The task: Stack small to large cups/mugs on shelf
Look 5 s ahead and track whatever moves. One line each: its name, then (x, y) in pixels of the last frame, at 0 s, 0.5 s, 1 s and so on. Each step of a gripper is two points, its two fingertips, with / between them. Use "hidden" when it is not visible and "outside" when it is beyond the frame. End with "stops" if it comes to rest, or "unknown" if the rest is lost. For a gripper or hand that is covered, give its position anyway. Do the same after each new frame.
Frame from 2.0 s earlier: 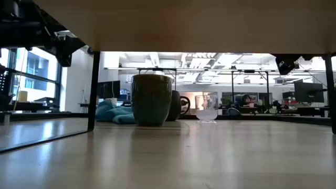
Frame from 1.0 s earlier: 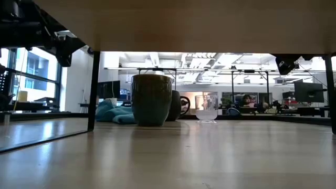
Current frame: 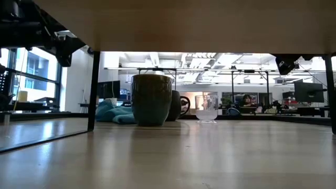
left gripper: (93, 40)/(89, 33) (93, 40)/(89, 33) (92, 39)/(89, 31) (92, 37)/(88, 28) (91, 35)/(87, 25) (89, 30)/(85, 20) (89, 18)/(85, 9) (90, 12)/(86, 4) outside outside outside

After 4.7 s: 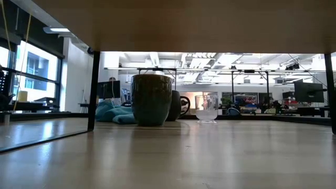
right gripper: outside outside outside (213, 63)/(216, 62) (210, 77)/(212, 76) (207, 87)/(209, 86) (206, 93)/(208, 92) (208, 97)/(210, 96) (211, 98)/(214, 97) stops

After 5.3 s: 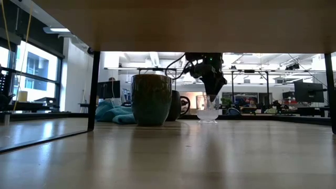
clear glass cup: (207, 108) (208, 108) (212, 108) (219, 106) (226, 92) (236, 78) (247, 63) (254, 54) hidden hidden hidden
right gripper: (211, 102)/(213, 101) (212, 102)/(214, 101) (214, 102)/(216, 101) (219, 101)/(223, 100) (226, 87)/(230, 87) outside outside outside outside outside outside

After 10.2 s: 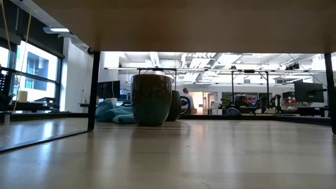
left gripper: outside outside outside outside outside outside outside (133, 54)/(138, 41) (132, 56)/(137, 43) (130, 60)/(135, 47) (127, 63)/(132, 49)
right gripper: outside outside outside outside outside outside outside outside outside (184, 66)/(177, 59) (182, 72)/(175, 66)

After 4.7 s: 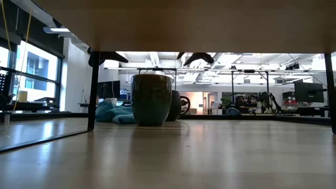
left gripper: (128, 61)/(133, 48) (125, 64)/(131, 50) (123, 66)/(130, 53) (123, 66)/(129, 53) (123, 66)/(129, 53) (123, 66)/(128, 52) (122, 65)/(128, 51) (122, 65)/(128, 51) (122, 65)/(127, 51) (124, 63)/(129, 50) (126, 62)/(131, 48)
right gripper: (184, 66)/(177, 59) (180, 77)/(173, 71) (181, 81)/(174, 77) (183, 86)/(176, 83) (183, 87)/(176, 84) (179, 85)/(171, 81) (171, 82)/(164, 77) (172, 79)/(166, 74) (179, 65)/(178, 62) (177, 65)/(179, 64) (168, 78)/(170, 76)

